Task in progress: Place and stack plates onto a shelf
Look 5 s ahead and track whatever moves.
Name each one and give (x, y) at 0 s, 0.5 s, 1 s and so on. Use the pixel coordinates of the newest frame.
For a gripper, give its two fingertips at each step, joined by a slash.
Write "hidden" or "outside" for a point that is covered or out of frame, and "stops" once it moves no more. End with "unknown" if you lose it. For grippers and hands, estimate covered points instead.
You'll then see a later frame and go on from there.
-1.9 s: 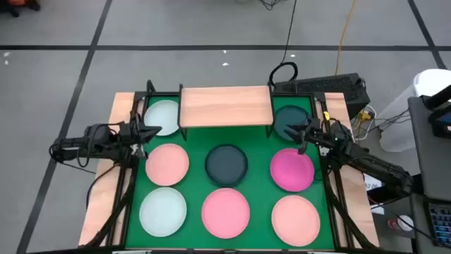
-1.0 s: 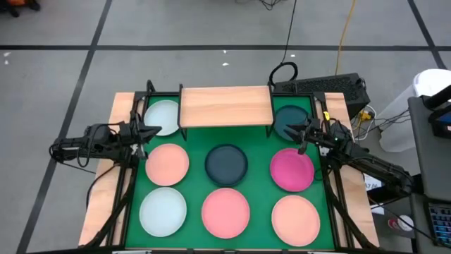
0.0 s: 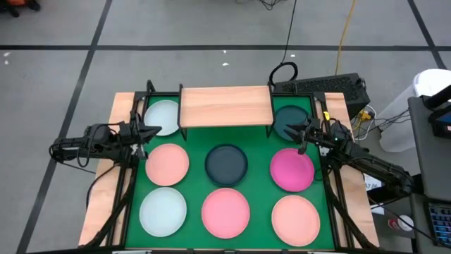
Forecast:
robot's right gripper: (283, 131)/(284, 126) (283, 131)/(284, 126) (283, 131)/(284, 126) (283, 131)/(284, 126) (285, 128)/(286, 124) (288, 120)/(289, 117) (295, 123)/(295, 118) (277, 144)/(277, 140) (273, 162)/(273, 157) (278, 190)/(278, 184) (280, 220)/(279, 214)

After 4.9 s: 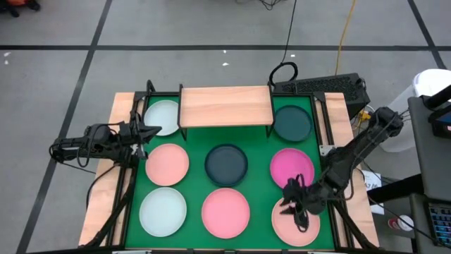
peach plate: (296, 221) (296, 221) (296, 221) (296, 220) (296, 219) (287, 227) (269, 206) (258, 149) (251, 96) (250, 99) (248, 101)
robot's right gripper: (280, 215)/(279, 209) (281, 232)/(280, 225) (290, 249)/(290, 242) (295, 249)/(296, 242) (299, 244)/(299, 239) outside (276, 239)/(276, 239) (254, 160)/(254, 160) (249, 116)/(249, 116) (246, 121)/(246, 121) (244, 123)/(244, 123)

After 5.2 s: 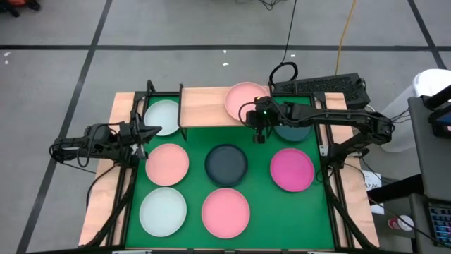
robot's left gripper: (162, 128)/(162, 129) (162, 128)/(162, 129) (162, 128)/(162, 129) (162, 128)/(162, 129) (162, 128)/(162, 129) (162, 128)/(162, 129) (162, 128)/(162, 128) (151, 119)/(151, 120) (139, 112)/(139, 112) (170, 120)/(170, 121) (204, 151)/(204, 151)
robot's right gripper: (244, 123)/(244, 123) (246, 122)/(247, 119) (251, 116)/(252, 111) (259, 130)/(259, 123) (267, 149)/(267, 142) (271, 157)/(270, 151) (270, 161)/(269, 154) stops

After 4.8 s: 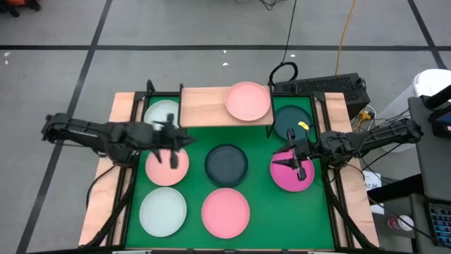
dark navy plate: (226, 165) (226, 165) (226, 165) (227, 165) (227, 166) (228, 166) (225, 160) (237, 139) (243, 113) (248, 93) (249, 96)
robot's left gripper: (199, 140)/(199, 141) (210, 163)/(210, 163) (216, 172)/(215, 176) (211, 177)/(210, 181) (210, 177)/(208, 180) (213, 177)/(212, 180) (213, 176)/(213, 176) (225, 163)/(225, 163) (235, 116)/(235, 116) (232, 111)/(232, 111) (240, 113)/(239, 115)
robot's right gripper: (273, 162)/(271, 155) (273, 162)/(271, 155) (273, 162)/(271, 155) (273, 162)/(271, 155) (273, 162)/(271, 155) (273, 162)/(271, 154) (273, 162)/(271, 155) (283, 157)/(281, 149) (287, 154)/(285, 147) stops

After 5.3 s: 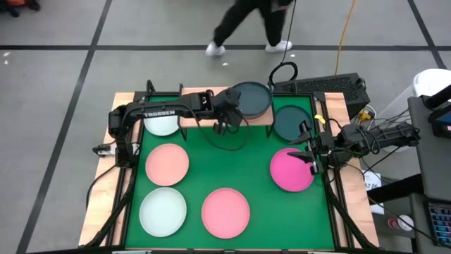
dark teal plate: (292, 123) (292, 123) (292, 123) (292, 123) (292, 123) (292, 123) (292, 123) (293, 121) (295, 118) (295, 113) (283, 102)
robot's left gripper: (238, 111)/(237, 113) (237, 108)/(235, 112) (237, 108)/(235, 113) (237, 108)/(236, 114) (223, 113)/(223, 121) (219, 127)/(221, 134) (215, 132)/(217, 139) stops
robot's right gripper: (287, 154)/(285, 146) (287, 154)/(285, 146) (287, 154)/(285, 147) (287, 154)/(285, 147) (281, 149)/(281, 142) (281, 149)/(283, 143) (283, 137)/(286, 132) (283, 137)/(286, 132) (286, 133)/(286, 133) (284, 125)/(284, 125) (282, 113)/(282, 113)

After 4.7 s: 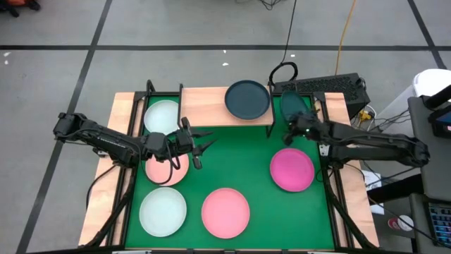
dark teal plate: (295, 109) (275, 98) (255, 86) (249, 91) (248, 96) stops
robot's left gripper: (215, 132)/(217, 139) (215, 132)/(217, 139) (215, 132)/(217, 139) (215, 135)/(217, 142) (215, 135)/(217, 142) (215, 135)/(217, 142) (215, 139)/(217, 146) (195, 144)/(197, 150) (172, 145)/(175, 150) (162, 135)/(166, 139) (166, 132)/(170, 136)
robot's right gripper: (285, 121)/(285, 121) (280, 105)/(280, 105) (251, 102)/(251, 102) (244, 112)/(245, 111) (248, 115)/(249, 110) (255, 114)/(258, 106) (267, 137)/(268, 129) (277, 163)/(276, 155) (283, 179)/(281, 171) stops

